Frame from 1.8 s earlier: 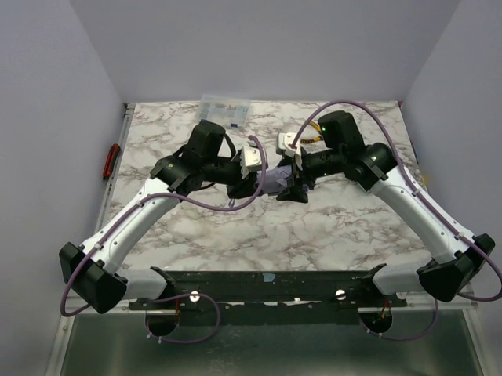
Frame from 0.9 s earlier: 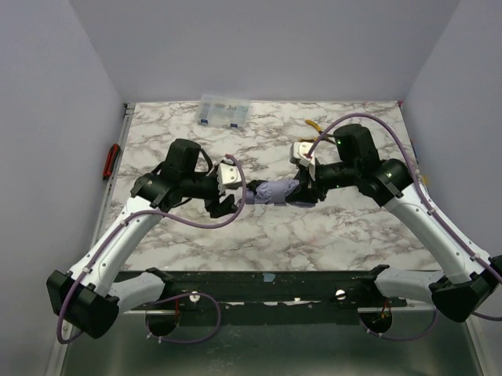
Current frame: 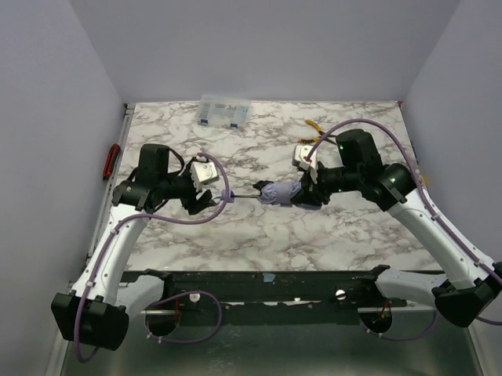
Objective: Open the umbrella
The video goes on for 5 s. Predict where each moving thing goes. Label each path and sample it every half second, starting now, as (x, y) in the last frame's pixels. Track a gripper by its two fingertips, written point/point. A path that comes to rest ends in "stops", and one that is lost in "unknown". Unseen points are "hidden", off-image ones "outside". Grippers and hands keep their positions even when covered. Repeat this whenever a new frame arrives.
lavender folding umbrella with black lining: (278, 194) (278, 197) (279, 198) (280, 199) (282, 200) (281, 197) (278, 198) (268, 169) (267, 131) (261, 144) (258, 153)
robot's left gripper: (211, 184)/(217, 202) (242, 183)/(243, 210) (239, 193)/(239, 203) (215, 197)/(216, 201) (190, 200)/(191, 204) (182, 195)/(183, 201) (198, 172)/(202, 193) (216, 134)/(230, 164) (229, 142)/(241, 171) (266, 172)/(265, 187) (274, 171)/(271, 183)
robot's right gripper: (291, 197)/(292, 192) (285, 202)/(286, 198) (285, 203)/(286, 198) (292, 202)/(293, 197) (302, 202)/(303, 197) (309, 199)/(310, 194) (303, 201)/(304, 197) (287, 179)/(289, 177) (290, 143)/(292, 143) (287, 160)/(288, 159) (285, 169)/(286, 168)

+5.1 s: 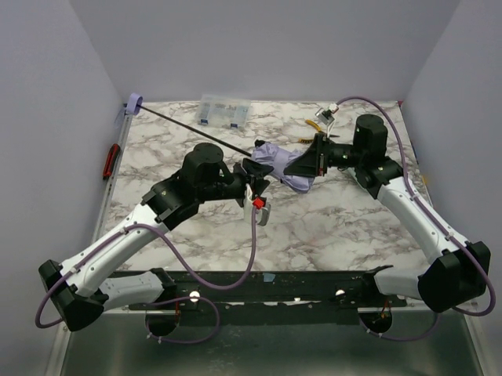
lavender folding umbrella with black lining: (257, 155) (256, 158) (255, 160) (255, 164) (255, 165) (255, 163) (254, 156) (248, 137) (261, 119) (260, 114) (258, 116)
robot's left gripper: (274, 170)/(272, 182) (274, 174)/(272, 181) (273, 176)/(271, 184) (274, 181)/(272, 185) (278, 187)/(275, 193) (268, 199)/(268, 199) (262, 183)/(262, 214) (243, 149)/(257, 168) (246, 143)/(260, 158) (241, 107)/(255, 113) (250, 103)/(255, 102)
robot's right gripper: (284, 171)/(285, 170) (282, 172)/(282, 172) (281, 172)/(281, 172) (281, 176)/(282, 177) (281, 177)/(281, 177) (279, 181)/(279, 182) (282, 165)/(282, 164) (283, 156)/(286, 150) (293, 142)/(298, 137) (288, 139)/(293, 135) (282, 143)/(286, 138)

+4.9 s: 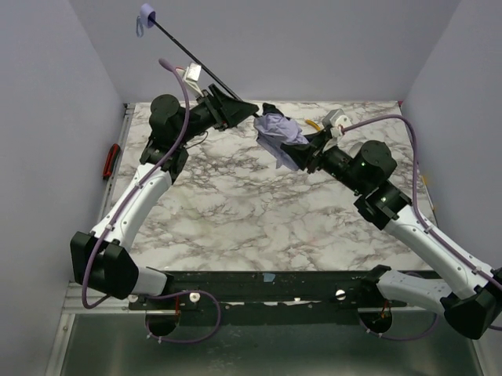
lavender folding umbrella with black lining: (259, 117) (253, 115) (244, 135) (282, 186) (276, 181) (240, 147) (249, 146) (281, 174) (291, 184) stops
robot's left gripper: (249, 107)/(257, 105) (252, 98)/(253, 98) (239, 116)/(240, 117) (260, 145)/(261, 147) (277, 153)/(278, 155) (270, 140)/(271, 141) (263, 130)/(265, 132) (287, 140)/(288, 142) (296, 150)/(297, 152) stops
robot's right gripper: (283, 142)/(288, 137) (274, 150)/(288, 135) (291, 156)/(313, 141) (310, 150)/(333, 143) (306, 153)/(328, 145) (305, 157)/(326, 146) (304, 161)/(324, 148) (301, 171)/(311, 153) (290, 162)/(295, 148) (284, 161)/(285, 158) (282, 161)/(282, 161)

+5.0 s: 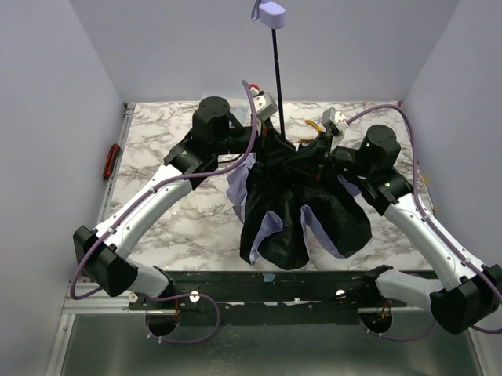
lavender folding umbrella with black lining: (292, 186) (290, 201) (290, 196) (291, 194) (291, 194) (289, 197) (286, 193) (285, 192) stops
robot's left gripper: (296, 148)/(297, 150) (289, 120)/(292, 126) (292, 136)/(292, 136) (293, 135)/(293, 136) (294, 132)/(294, 133) (295, 138)/(296, 140) (293, 135)/(293, 137) (293, 136)/(293, 138) (256, 118)/(267, 143) (265, 159)/(267, 171) (245, 157)/(246, 162)
robot's right gripper: (282, 161)/(282, 161) (281, 173)/(281, 172) (280, 169)/(280, 169) (274, 159)/(275, 155) (278, 171)/(278, 166) (276, 173)/(277, 167) (272, 165)/(272, 160) (270, 159)/(271, 152) (271, 156)/(271, 155) stops

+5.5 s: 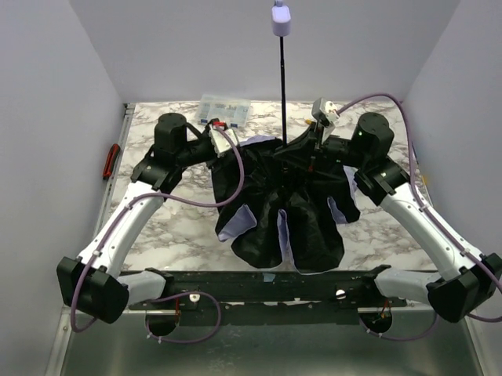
lavender folding umbrella with black lining: (283, 188) (281, 186) (276, 187) (271, 188) (267, 186) (270, 192) (267, 179) (266, 174) (263, 177) (265, 185) (265, 194)
robot's left gripper: (234, 135)/(241, 154) (269, 158)/(269, 167) (276, 201)/(275, 207) (265, 194)/(264, 204) (278, 157)/(279, 164) (289, 190)/(288, 195) (287, 164)/(287, 170) (295, 153)/(295, 158) (296, 172)/(296, 175) (286, 163)/(286, 187) (269, 114)/(277, 133)
robot's right gripper: (275, 151)/(276, 151) (273, 146)/(273, 145) (270, 138)/(271, 137) (271, 135)/(272, 135) (269, 136)/(269, 135) (272, 122)/(273, 122) (272, 122)/(272, 122) (274, 120)/(275, 119) (270, 120)/(270, 120) (268, 129)/(269, 129) (262, 143)/(263, 142)

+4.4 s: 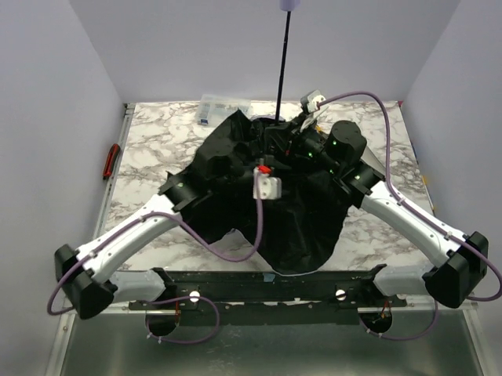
lavender folding umbrella with black lining: (265, 184) (265, 193) (266, 200) (268, 207) (269, 208) (270, 209) (266, 217) (266, 210) (265, 194) stops
robot's left gripper: (292, 170)/(291, 191) (267, 113)/(275, 133) (279, 121)/(283, 128) (283, 129)/(284, 130) (281, 127)/(282, 128) (283, 128)/(284, 129) (284, 137)/(284, 138) (281, 135)/(282, 136) (281, 126)/(282, 128) (282, 122)/(282, 123) (284, 120)/(285, 121)
robot's right gripper: (268, 127)/(268, 126) (263, 142)/(264, 142) (263, 146)/(263, 145) (269, 150)/(282, 133) (290, 134)/(299, 127) (275, 148)/(277, 145) (274, 160)/(281, 154) (286, 161)/(298, 150) (277, 138)/(294, 117) (272, 158)/(281, 134) (265, 140)/(266, 135)

